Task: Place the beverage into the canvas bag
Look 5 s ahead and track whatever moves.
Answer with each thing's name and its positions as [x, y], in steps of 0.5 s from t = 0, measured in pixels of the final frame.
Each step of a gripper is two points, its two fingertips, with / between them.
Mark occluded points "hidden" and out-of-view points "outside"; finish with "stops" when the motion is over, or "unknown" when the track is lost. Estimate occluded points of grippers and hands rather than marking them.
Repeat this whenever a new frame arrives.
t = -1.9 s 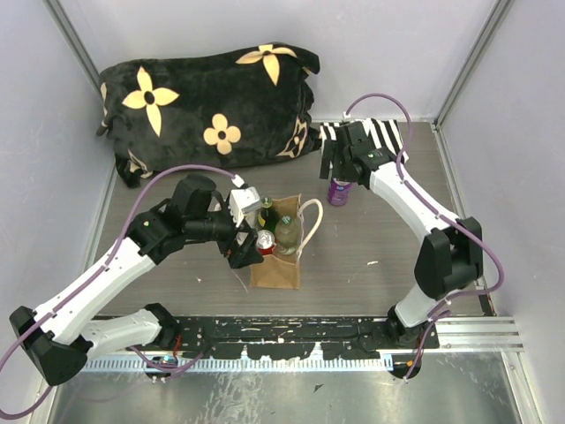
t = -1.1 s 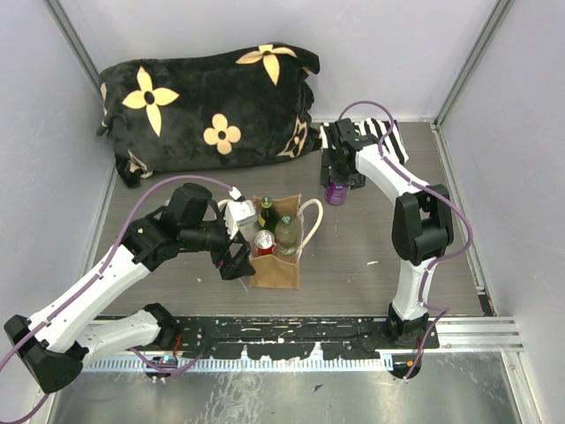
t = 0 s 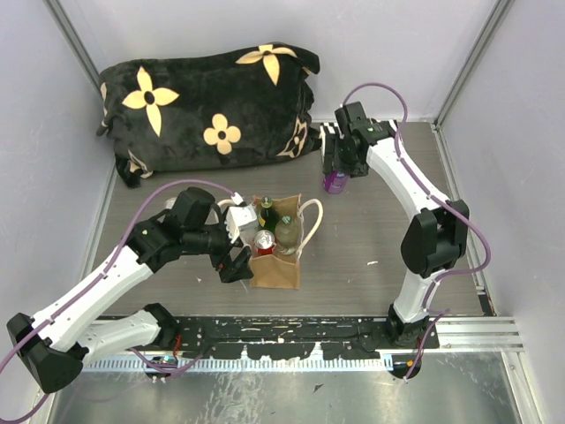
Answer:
purple soda can: [335, 179] [305, 167] [288, 188] [283, 216] [284, 239] [288, 248] [288, 252] [288, 255] hidden hidden [285, 258]
robot's left gripper: [243, 247]/[253, 274] [250, 249]/[259, 277] [255, 251]/[262, 280] [255, 252]/[261, 282] [255, 260]/[259, 291] stops
robot's right gripper: [326, 174]/[349, 176] [298, 159]/[323, 157] [285, 193]/[309, 188] [272, 218]/[296, 210] [279, 239]/[302, 231] [281, 251]/[303, 243] [279, 254]/[302, 245] [279, 258]/[301, 250] stops

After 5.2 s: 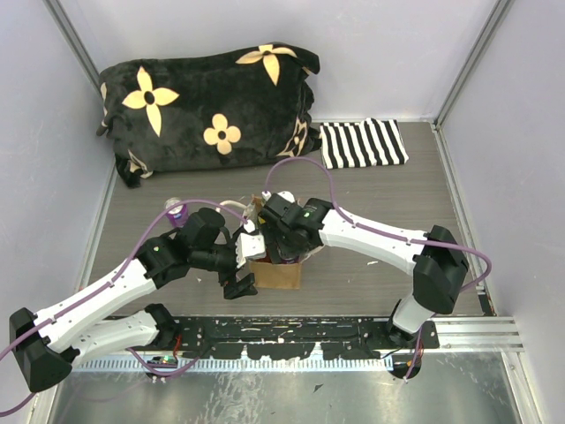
purple soda can: [179, 216] [179, 216] [179, 216] [179, 216] [179, 216] [179, 216] [179, 216] [179, 216] [179, 216] [178, 187] [218, 156]
robot's left gripper: [254, 260]/[257, 292] [251, 256]/[256, 287] [193, 175]/[220, 190] [173, 198]/[199, 200] [166, 199]/[192, 203] [159, 198]/[187, 204] [161, 204]/[188, 210] [163, 212]/[188, 217] [164, 210]/[186, 215] [164, 197]/[183, 202] [192, 132]/[210, 142]
robot's right gripper: [277, 259]/[302, 250] [275, 245]/[300, 236] [274, 203]/[303, 197] [288, 200]/[317, 196] [298, 205]/[326, 202] [296, 206]/[325, 203] [296, 207]/[325, 204] [297, 208]/[326, 206] stops

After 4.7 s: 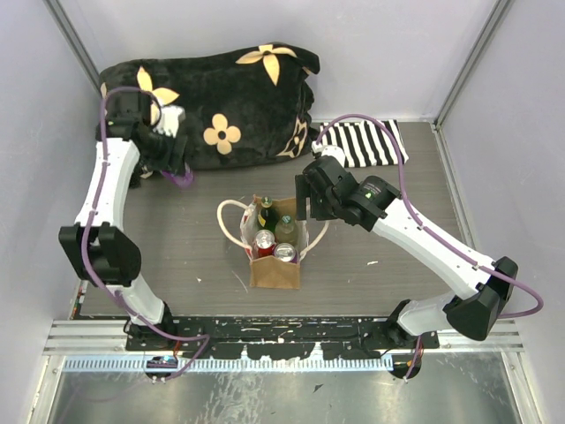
purple soda can: [177, 171] [238, 152] [266, 214] [267, 234] [264, 249] [263, 256] [261, 255] [260, 254] [264, 256] [269, 258] [272, 259]
robot's left gripper: [163, 167]/[183, 173] [221, 146]/[236, 159] [252, 203]/[262, 220] [254, 218]/[263, 238] [254, 230]/[260, 251] [251, 239]/[254, 262] [246, 238]/[247, 261] [244, 235]/[243, 259] [249, 236]/[247, 259] [255, 242]/[254, 264] [256, 245]/[257, 267]
robot's right gripper: [300, 211]/[328, 208] [300, 208]/[331, 206] [304, 205]/[336, 204] [310, 207]/[342, 207] [313, 211]/[345, 210] [314, 212]/[346, 212] [315, 212]/[346, 211] [313, 211]/[345, 211] [315, 209]/[347, 209] stops

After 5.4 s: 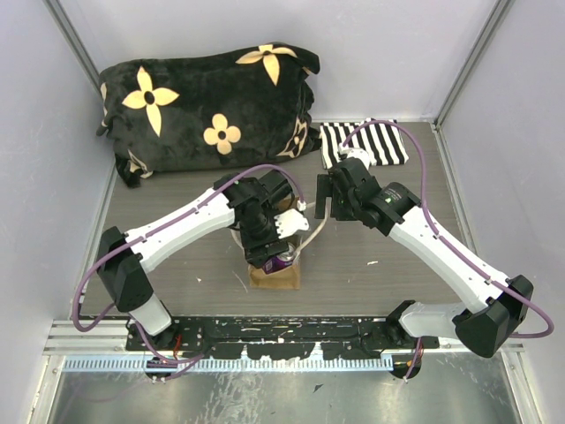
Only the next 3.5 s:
purple soda can: [275, 261] [271, 260] [267, 259] stops
robot's left gripper: [256, 245]/[260, 266] [255, 246]/[262, 265] [254, 246]/[265, 264] [254, 250]/[266, 267] [255, 250]/[271, 274] [262, 238]/[275, 259] [265, 251]/[265, 251] [265, 257]/[265, 257]

